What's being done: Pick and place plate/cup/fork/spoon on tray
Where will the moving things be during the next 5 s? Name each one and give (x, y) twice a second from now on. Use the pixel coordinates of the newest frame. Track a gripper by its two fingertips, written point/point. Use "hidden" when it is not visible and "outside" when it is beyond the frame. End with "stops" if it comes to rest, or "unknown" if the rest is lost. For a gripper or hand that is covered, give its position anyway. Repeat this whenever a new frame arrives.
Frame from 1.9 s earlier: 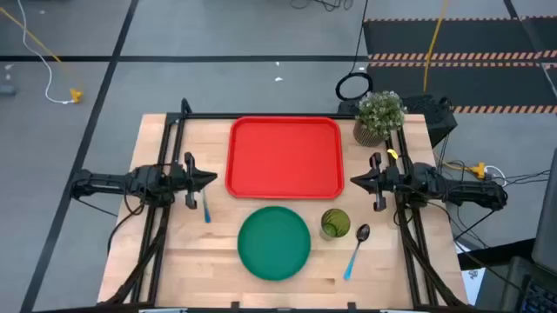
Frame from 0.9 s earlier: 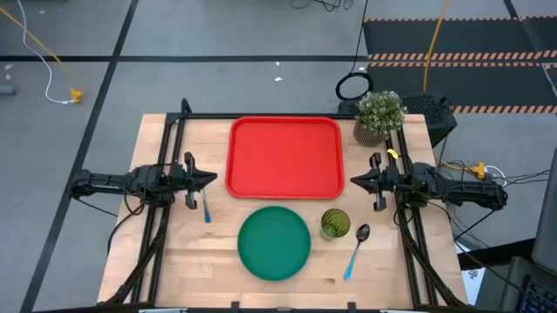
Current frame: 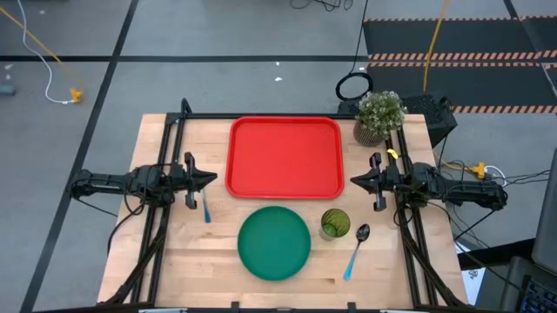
robot's left gripper: (218, 176)/(218, 178) (217, 176)/(218, 178) (217, 176)/(218, 178) (217, 175)/(217, 177) (208, 167)/(208, 168) (222, 148)/(222, 148) (272, 163)/(272, 164) (297, 199)/(297, 199) (289, 205)/(289, 206) (290, 188)/(290, 189) (291, 177)/(291, 177)
robot's right gripper: (350, 181)/(350, 181) (350, 181)/(350, 181) (350, 180)/(350, 180) (350, 180)/(350, 180) (350, 180)/(350, 180) (350, 180)/(350, 180) (350, 180)/(350, 180) (350, 181)/(350, 181) (350, 180)/(350, 180) (360, 174)/(360, 174) (362, 161)/(362, 161)

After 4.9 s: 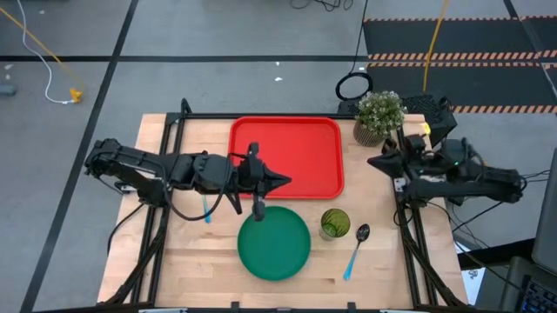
green translucent cup: (334, 224) (334, 224) (334, 224) (334, 224) (334, 224) (335, 224) (335, 222) (329, 220) (317, 214) (312, 206) (314, 205)
robot's left gripper: (291, 179)/(291, 179) (291, 175)/(291, 176) (288, 178)/(288, 178) (287, 189)/(287, 189) (283, 191)/(283, 191) (283, 190)/(283, 191) (283, 190)/(283, 191) (283, 181)/(288, 192) (294, 169)/(297, 182) (293, 164)/(297, 176) (290, 161)/(296, 181)
robot's right gripper: (365, 161)/(365, 161) (356, 162)/(356, 162) (356, 190)/(356, 190) (354, 217)/(354, 217) (353, 237)/(349, 229) (348, 235)/(343, 226) (345, 231)/(345, 231) (343, 228)/(343, 228) (331, 217)/(331, 217) (330, 209)/(330, 209) (334, 207)/(334, 207)

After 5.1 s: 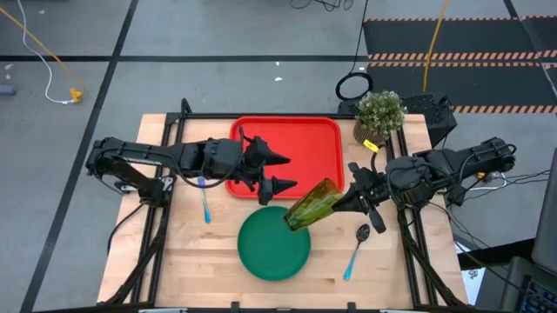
green translucent cup: (314, 204) (312, 199) (312, 197) (309, 186) (306, 176) (305, 175) (306, 173) (309, 167) (308, 148) (308, 133) (307, 135)
robot's left gripper: (290, 162)/(296, 184) (286, 164)/(292, 189) (286, 176)/(290, 199) (287, 181)/(290, 204) (291, 181)/(295, 204) (295, 179)/(298, 198) (295, 180)/(298, 198) (301, 175)/(304, 193) (307, 161)/(309, 181) (307, 142)/(308, 163) (307, 145)/(308, 166)
robot's right gripper: (334, 207)/(334, 206) (332, 202)/(332, 202) (331, 200)/(331, 200) (328, 189)/(328, 189) (324, 179)/(324, 179) (325, 179)/(325, 179) (325, 180)/(325, 179) (335, 173)/(334, 165) (354, 157)/(350, 137) (320, 167)/(318, 142) (311, 163)/(309, 136)

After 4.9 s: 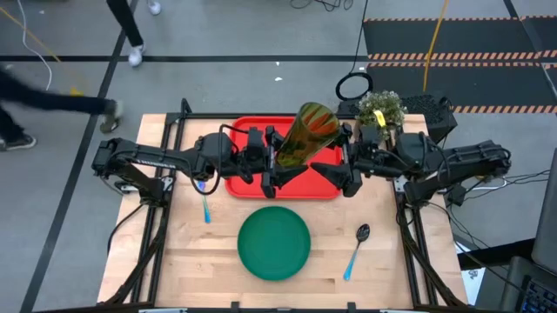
green translucent cup: (307, 135) (308, 135) (309, 133) (315, 127) (331, 124) (326, 136) (305, 153) (293, 156) (289, 160) (288, 164) (290, 167)
robot's left gripper: (307, 144)/(308, 167) (307, 143)/(307, 166) (306, 141)/(308, 165) (307, 144)/(309, 167) (287, 156)/(290, 174) (264, 135)/(264, 143) (264, 126)/(267, 126) (260, 144)/(268, 144) (266, 156)/(276, 157) (270, 158)/(275, 159) (274, 165)/(274, 165)
robot's right gripper: (313, 161)/(312, 135) (302, 165)/(298, 138) (298, 158)/(294, 134) (304, 147)/(302, 124) (320, 148)/(319, 126) (318, 161)/(318, 139) (302, 175)/(303, 153) (293, 177)/(297, 154) (290, 182)/(293, 160) (291, 183)/(294, 161) (292, 189)/(295, 163)

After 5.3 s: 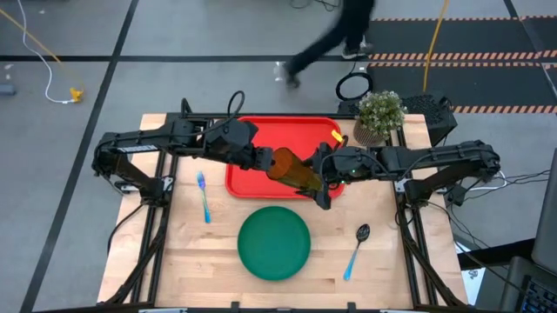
green translucent cup: (292, 170) (284, 157) (276, 144) (267, 131) (253, 124) (247, 122) (246, 121) (244, 112) (243, 109) (244, 115) (242, 118)
robot's left gripper: (274, 163)/(274, 163) (273, 159)/(273, 159) (264, 148)/(265, 148) (252, 124)/(252, 124) (240, 115)/(240, 115) (235, 113)/(235, 113) (237, 113)/(238, 113) (233, 102)/(234, 102) (235, 103)/(236, 104) (234, 106)/(234, 107) (231, 109)/(231, 109)
robot's right gripper: (297, 190)/(300, 165) (318, 188)/(322, 164) (332, 190)/(335, 166) (329, 191)/(334, 169) (316, 182)/(326, 163) (317, 172)/(325, 152) (324, 169)/(332, 147) (326, 169)/(333, 147) (326, 165)/(334, 144) stops

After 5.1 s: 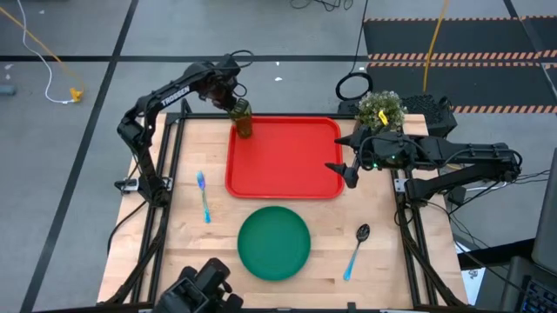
robot's left gripper: (230, 111)/(232, 112) (233, 113)/(235, 114) (230, 110)/(236, 112) (226, 105)/(236, 108) (216, 99)/(227, 101) (214, 109)/(224, 112) (227, 157)/(238, 161) (243, 208)/(253, 213) (244, 216)/(253, 224) (241, 219)/(249, 228) (245, 229)/(253, 238)
robot's right gripper: (326, 164)/(335, 142) (326, 164)/(335, 142) (326, 161)/(335, 139) (326, 155)/(336, 134) (326, 154)/(337, 133) (326, 152)/(338, 137) (332, 184)/(338, 172) (336, 205)/(342, 191) (325, 225)/(332, 220) (309, 252)/(321, 245) (299, 247)/(315, 238)

